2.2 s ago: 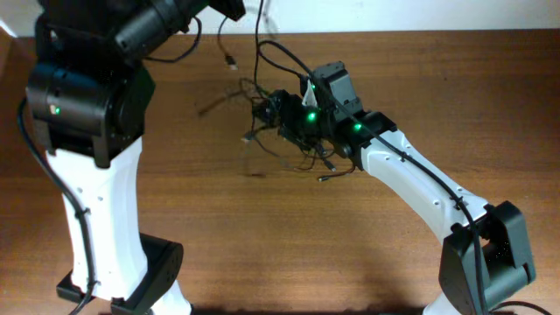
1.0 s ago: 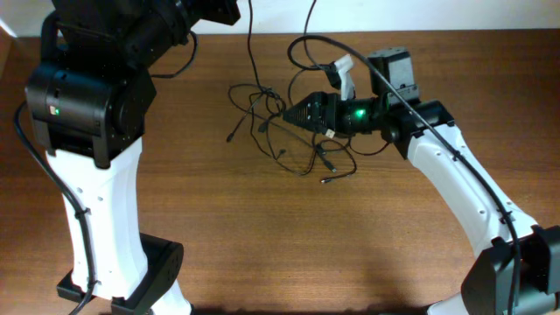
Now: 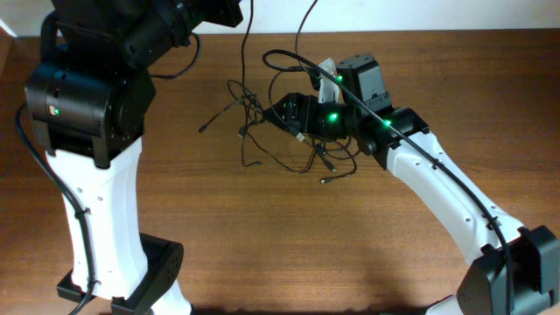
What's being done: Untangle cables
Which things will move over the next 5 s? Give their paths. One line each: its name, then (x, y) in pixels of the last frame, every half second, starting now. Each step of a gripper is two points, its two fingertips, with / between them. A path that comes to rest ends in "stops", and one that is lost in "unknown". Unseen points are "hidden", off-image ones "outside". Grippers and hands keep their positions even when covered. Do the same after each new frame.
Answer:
thin black cable with silver plug: (265, 74) (267, 72) (265, 71) (250, 82) (252, 83) (265, 75) (267, 74) (262, 79) (246, 79) (233, 80) (221, 78)
kinked black USB cable: (291, 145) (293, 145) (294, 145) (292, 152) (291, 155) (292, 153) (294, 151) (297, 155) stops
thick black looped cable: (282, 123) (285, 123) (287, 123) (287, 133) (287, 137) (287, 136) (289, 133) (291, 138) (290, 146) (286, 146) (282, 144)
robot's right gripper: (266, 115)/(293, 122) (266, 112)/(292, 119) (272, 111)/(302, 121) (281, 109)/(304, 111) (328, 102)/(352, 108) (268, 133)/(291, 118) (260, 117)/(270, 109) (285, 130)/(285, 130) (294, 148)/(297, 148) (297, 149)/(297, 149) (271, 151)/(291, 144)

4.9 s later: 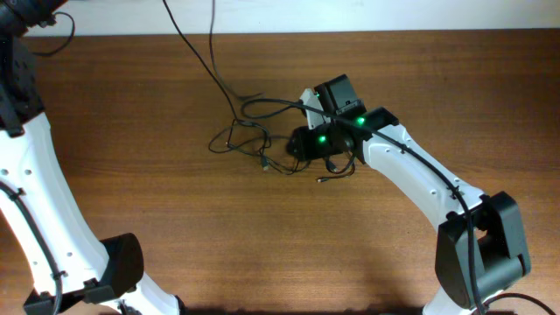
thin black cable with silver plug: (220, 79) (222, 77) (202, 82) (167, 89) (161, 89) (144, 110) (108, 147) (71, 185) (71, 206) (95, 217) (100, 221)
kinked black USB cable: (299, 157) (297, 156) (311, 149) (356, 144) (353, 147) (335, 152) (332, 157) (329, 162) stops
thick black looped cable: (282, 144) (282, 144) (295, 142) (308, 144) (308, 156) (306, 162) stops
robot's left gripper: outside outside outside (70, 9)/(70, 9) (78, 1)/(78, 1) outside outside outside (21, 197)/(21, 197) (23, 236)/(31, 194) (32, 129)/(71, 88)
robot's right gripper: (287, 149)/(298, 147) (256, 143)/(274, 133) (319, 144)/(319, 144) (412, 108)/(412, 108) (413, 116)/(413, 116) (327, 119)/(360, 123) (329, 127)/(363, 131) (329, 128)/(363, 132) (330, 131)/(364, 136) (330, 132)/(364, 136) (336, 131)/(370, 137)

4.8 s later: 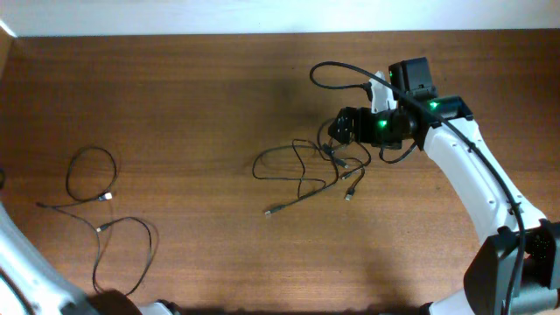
kinked black USB cable: (328, 164) (328, 164) (328, 164) (325, 134) (321, 105) (315, 85) (305, 80) (293, 82) (279, 80) (248, 83) (206, 91)
thick black looped cable: (306, 163) (306, 163) (306, 163) (303, 151) (299, 140) (294, 137) (286, 148) (281, 157) (279, 160) (277, 164) (274, 170)
robot's left gripper: outside (178, 100)/(221, 90) (262, 130)/(297, 129) (283, 148)/(303, 146) (307, 118)/(307, 118) outside outside outside outside outside outside
robot's right gripper: (330, 131)/(364, 136) (380, 117)/(416, 129) (386, 123)/(423, 135) (384, 125)/(420, 137) (384, 125)/(421, 138) (384, 125)/(421, 137) (382, 124)/(418, 136) (286, 128)/(315, 128) (244, 162)/(272, 159) (225, 185)/(252, 179) (229, 195)/(250, 190)

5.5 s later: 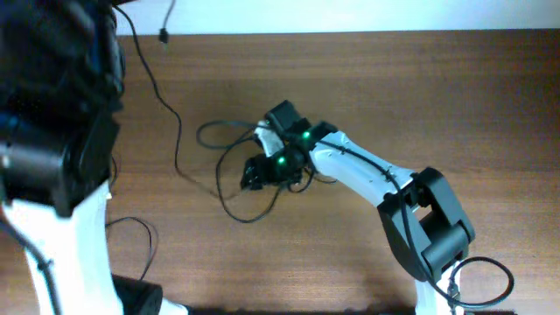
kinked black USB cable: (165, 98) (138, 85) (119, 86) (125, 99) (117, 111) (115, 127) stops
thick black looped cable: (271, 175) (271, 173) (271, 173) (271, 173) (271, 173) (271, 173) (271, 173) (271, 173) (271, 173) (271, 173) (285, 156)
robot's left gripper: outside outside (120, 29)/(120, 29) (92, 84)/(92, 84) (64, 89)/(89, 55) (64, 75)/(101, 47) (207, 89)/(248, 90) (262, 154)/(283, 173) (269, 193)/(281, 201) (277, 194)/(277, 194) (309, 138)/(309, 138)
robot's right gripper: (243, 185)/(266, 181) (268, 178)/(293, 177) (269, 178)/(297, 177) (270, 180)/(299, 179) (270, 180)/(299, 179) (289, 167)/(318, 168) (329, 133)/(363, 138) (338, 137)/(375, 142) stops

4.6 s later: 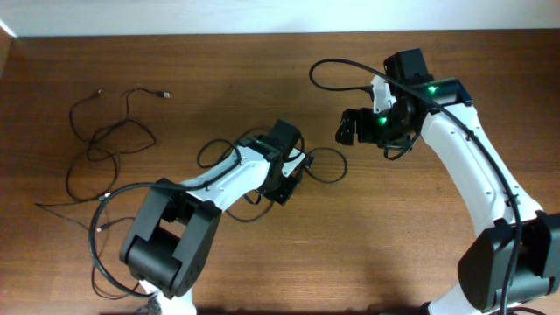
thick black looped cable: (271, 173) (288, 152) (291, 154) (291, 156) (296, 157) (229, 31) (221, 54) (223, 60) stops
robot's left gripper: (277, 194)/(277, 194) (313, 131)/(313, 131) (297, 137)/(329, 151) (297, 149)/(317, 158) (310, 164)/(310, 164) (248, 23)/(248, 23) (201, 54)/(238, 54) (154, 4)/(211, 4) (156, 19)/(212, 20) stops
robot's right gripper: (338, 137)/(376, 142) (338, 137)/(376, 141) (338, 137)/(376, 141) (338, 137)/(376, 141) (338, 137)/(376, 142) (338, 137)/(376, 141) (339, 137)/(378, 142) (343, 142)/(379, 146) (378, 152)/(426, 151) (410, 122)/(465, 122) (424, 177)/(472, 180)

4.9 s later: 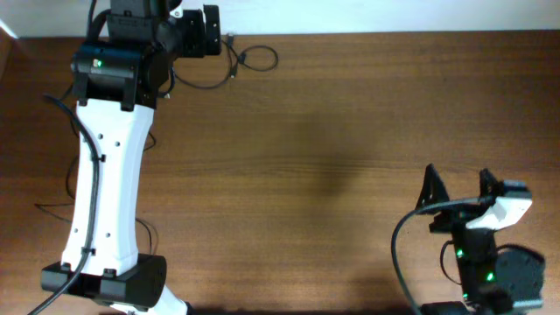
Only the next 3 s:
robot's left gripper: (156, 20)/(212, 21) (157, 20)/(212, 21) (157, 20)/(213, 21) (165, 38)/(219, 41) (143, 158)/(193, 157) (157, 195)/(203, 194) (154, 193)/(201, 192)
robot's right gripper: (431, 166)/(481, 169) (409, 187)/(448, 193) stops

